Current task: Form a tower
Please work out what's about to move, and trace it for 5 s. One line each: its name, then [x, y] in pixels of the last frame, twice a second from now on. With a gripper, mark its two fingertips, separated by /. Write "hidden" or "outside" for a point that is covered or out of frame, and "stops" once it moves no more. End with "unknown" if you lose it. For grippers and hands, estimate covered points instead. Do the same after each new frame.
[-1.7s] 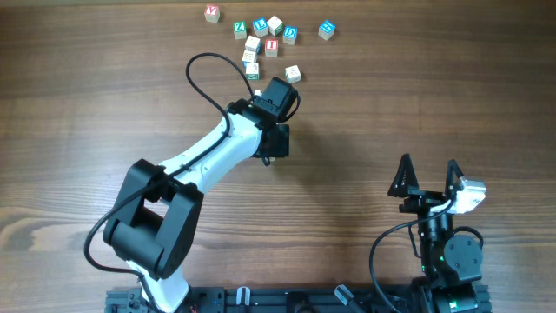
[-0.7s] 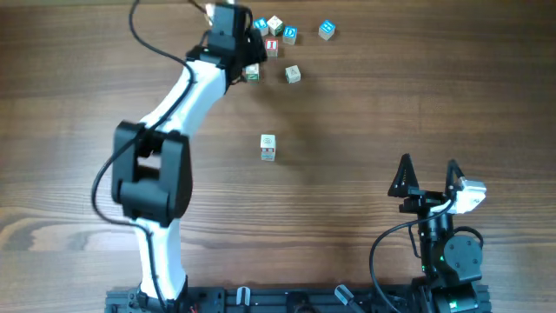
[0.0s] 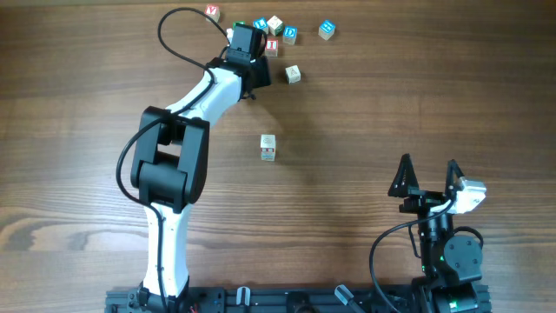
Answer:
green-lettered wooden block: hidden hidden [228, 119] [228, 137] [236, 130] [250, 116] hidden hidden hidden hidden hidden
robot's left gripper: [245, 75]/[264, 71] [237, 80]/[243, 79] [223, 125]/[230, 123] [219, 137]/[234, 131] [222, 111]/[231, 108] [251, 121]/[260, 119] [259, 130]/[267, 129] [263, 136]/[273, 135] [262, 136]/[274, 135] [260, 136]/[275, 135] [249, 141]/[284, 141]

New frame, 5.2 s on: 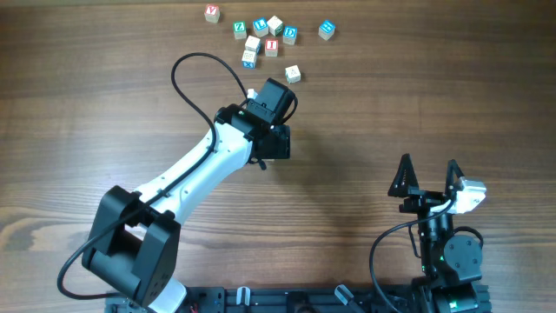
robot's left gripper: [253, 147]/[281, 146] [260, 148]/[280, 147] [255, 147]/[287, 146] [258, 135]/[292, 135] [261, 54]/[268, 53] outside [280, 58]/[308, 69] [272, 68]/[293, 74] [257, 81]/[275, 81] [263, 80]/[290, 79] [270, 75]/[288, 73]

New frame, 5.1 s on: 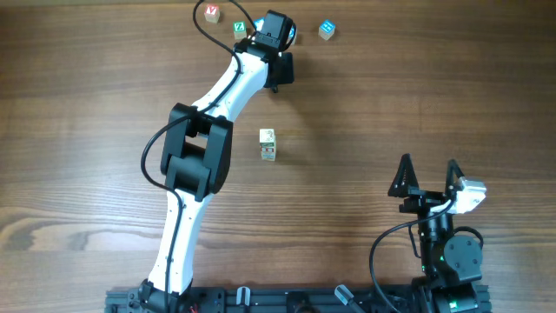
robot's left gripper: [271, 75]/[287, 74] [251, 81]/[261, 80] [239, 87]/[261, 85] [230, 82]/[250, 84] [235, 88]/[249, 90] [235, 82]/[251, 84] [236, 83]/[249, 84] [235, 86]/[248, 87] [225, 47]/[236, 47] [263, 118]/[278, 119] [264, 134]/[278, 134]

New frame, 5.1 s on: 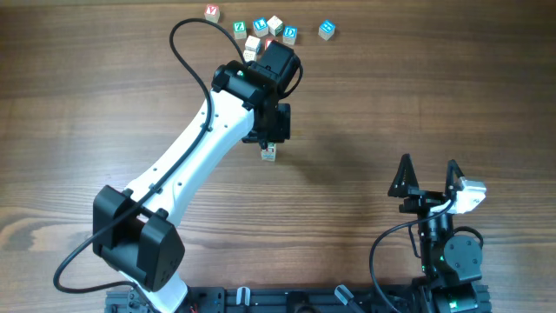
robot's left gripper: [262, 135]/[276, 135] [261, 135]/[275, 135] [262, 135]/[275, 134] [265, 133]/[275, 132] [265, 130]/[277, 130] [264, 130]/[278, 130] [255, 131]/[285, 130] [220, 101]/[262, 90] [202, 101]/[243, 86] [201, 100]/[242, 85] [92, 168]/[148, 150]

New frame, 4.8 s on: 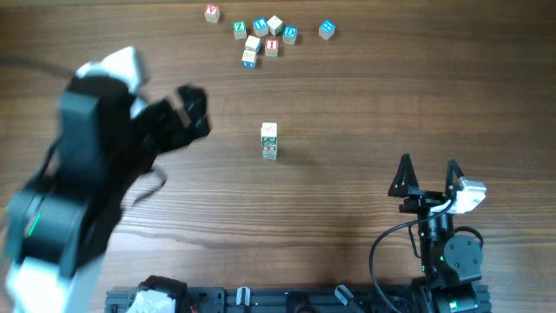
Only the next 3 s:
robot's left gripper: [152, 110]/[204, 92] [45, 276]/[98, 264] [65, 245]/[107, 236] [72, 165]/[108, 169] [98, 156]/[133, 159] [113, 156]/[145, 157] [142, 173]/[173, 158]

